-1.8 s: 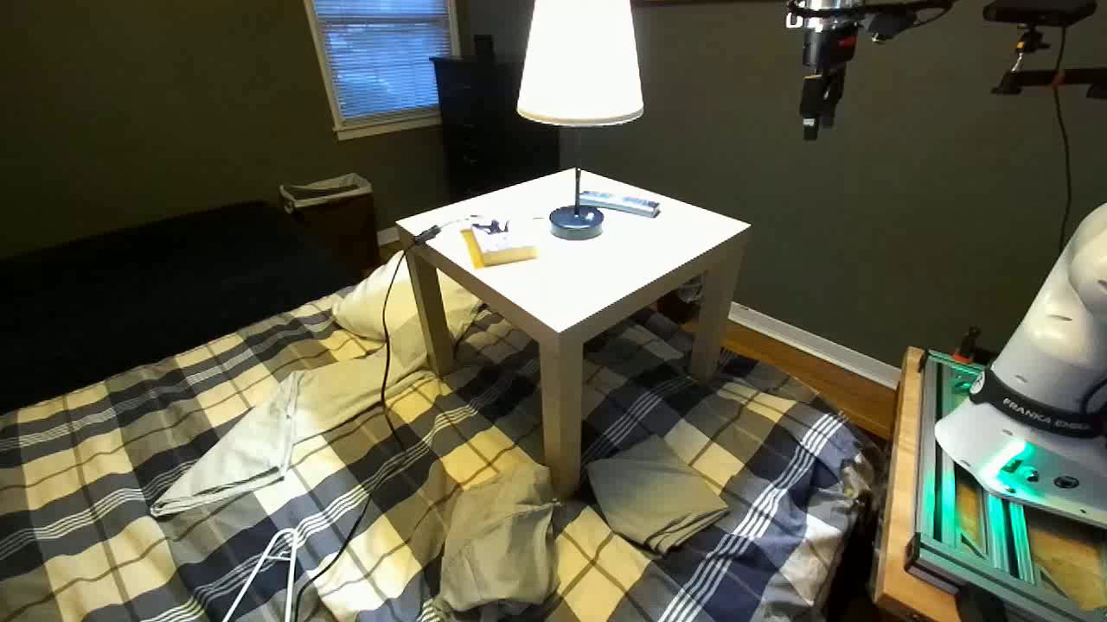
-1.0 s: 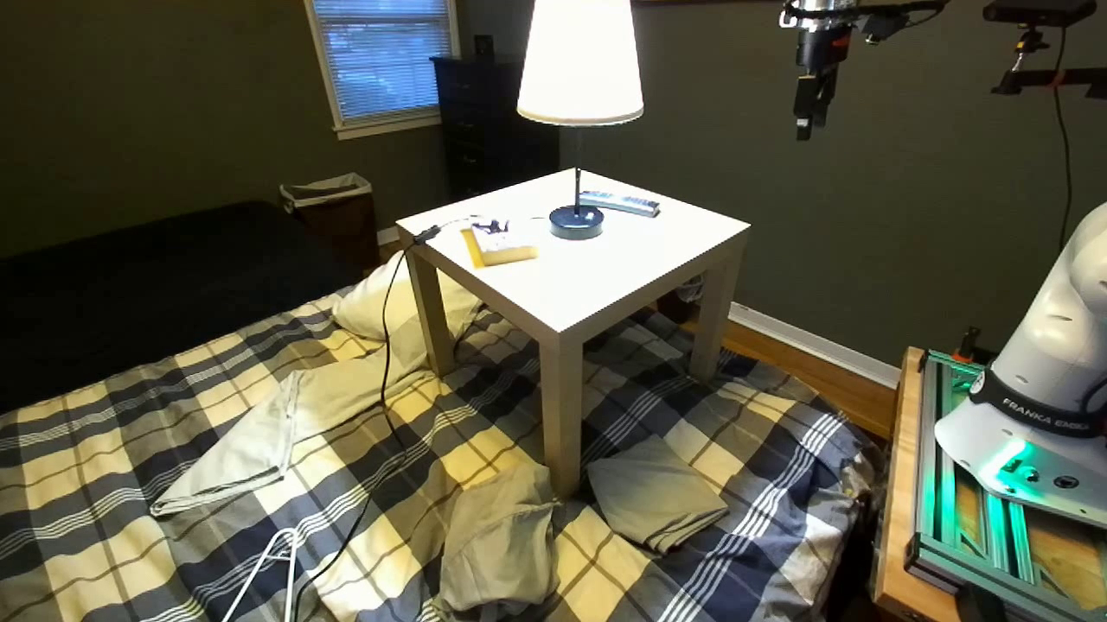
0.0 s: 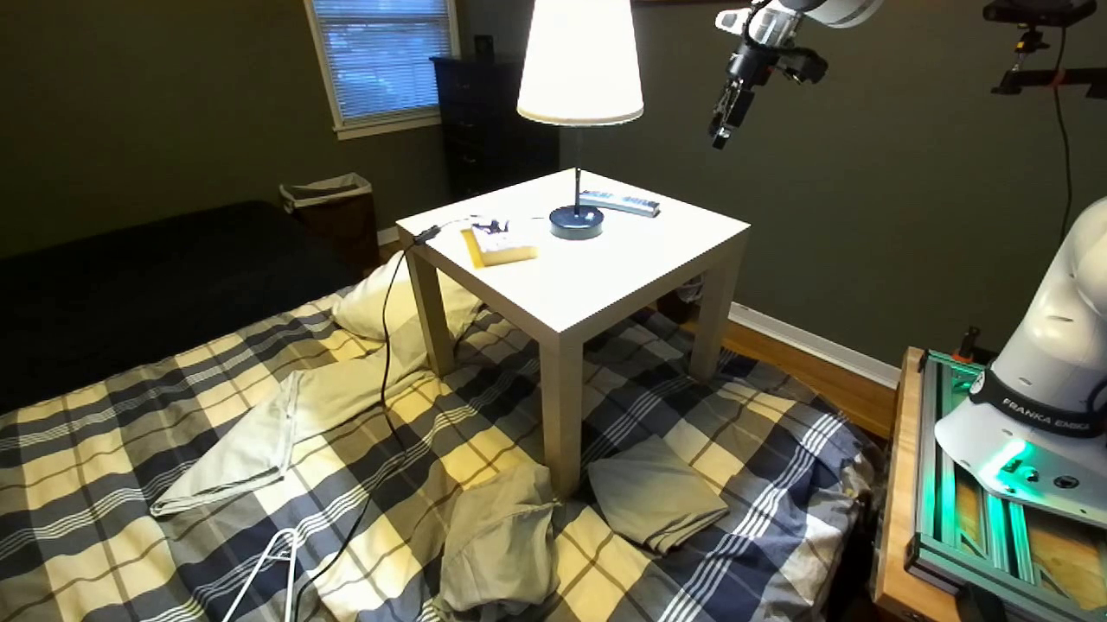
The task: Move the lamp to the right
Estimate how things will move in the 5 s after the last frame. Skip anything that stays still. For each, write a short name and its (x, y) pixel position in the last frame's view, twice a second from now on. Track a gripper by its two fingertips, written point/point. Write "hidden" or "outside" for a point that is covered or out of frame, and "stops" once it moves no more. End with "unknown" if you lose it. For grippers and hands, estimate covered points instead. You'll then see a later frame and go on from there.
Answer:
gripper: (711, 137)/(717, 148) (673, 144)/(681, 158) (665, 148)/(673, 162) (651, 156)/(662, 169) (631, 161)/(641, 175) (611, 158)/(618, 172) (589, 159)/(595, 173) (577, 164)/(583, 176) (573, 169)/(575, 175) (573, 171)/(574, 173) (574, 162)/(575, 165)

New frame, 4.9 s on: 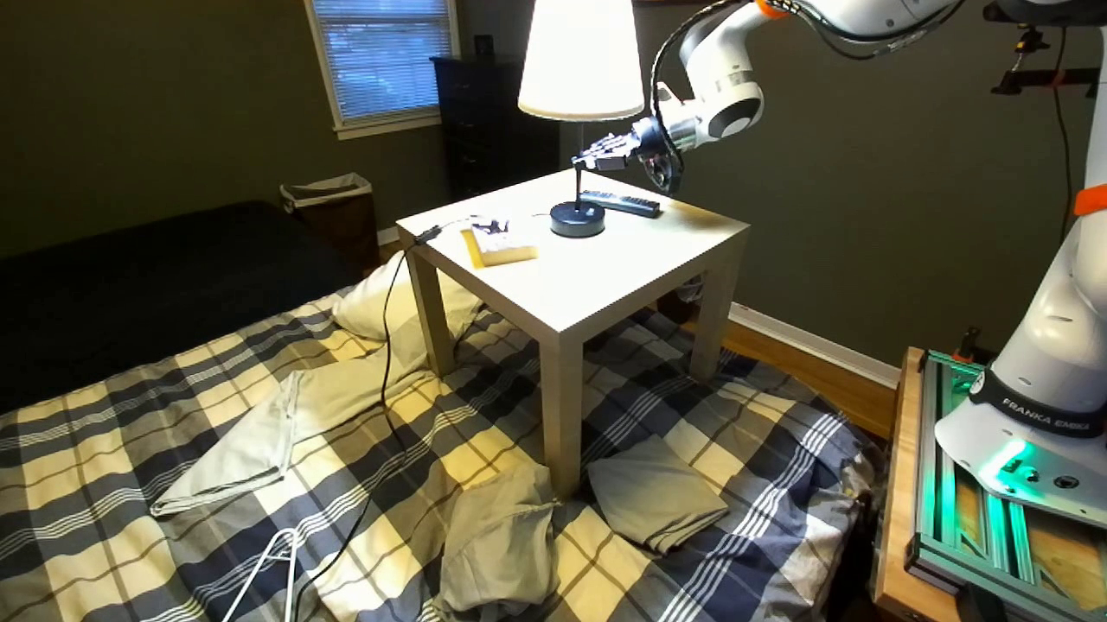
table lamp with white shade: (581, 97) (576, 73) (572, 53) (570, 48) (570, 49) (573, 58) (571, 68) (571, 72) stops
gripper: (574, 165)/(575, 168) (569, 138)/(570, 141) (567, 117)/(568, 119) (565, 110)/(566, 112) (567, 108)/(567, 110) (569, 117)/(569, 118) (568, 126)/(567, 128) (567, 132)/(567, 134) stops

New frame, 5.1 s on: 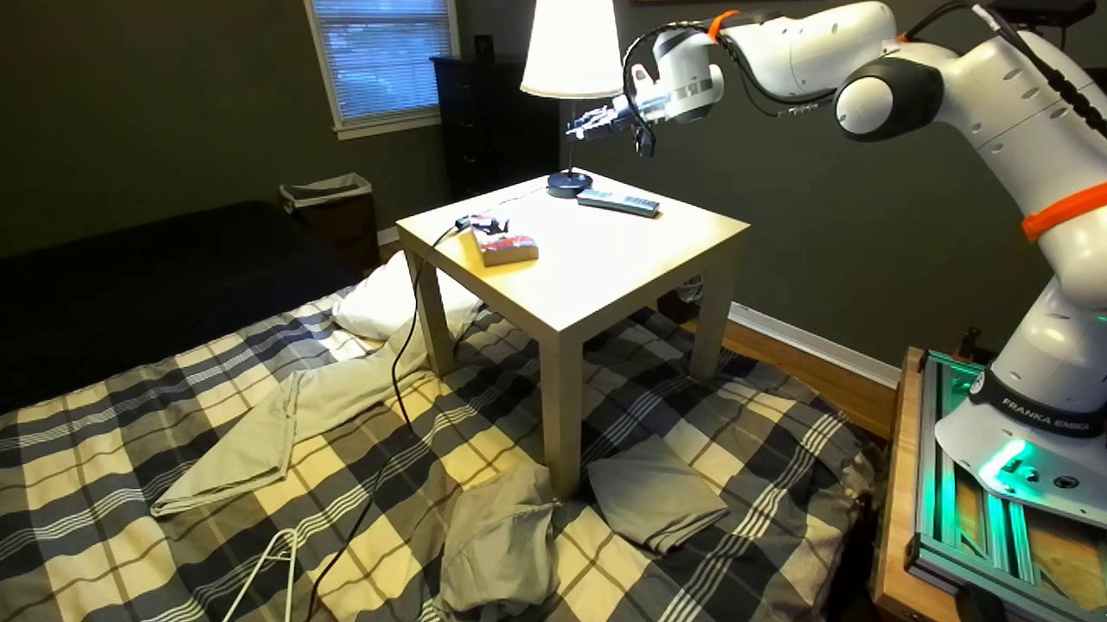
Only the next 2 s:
gripper: (569, 129)/(568, 138) (572, 125)/(571, 136) (579, 129)/(578, 138) (598, 132)/(597, 140) (618, 118)/(619, 124)

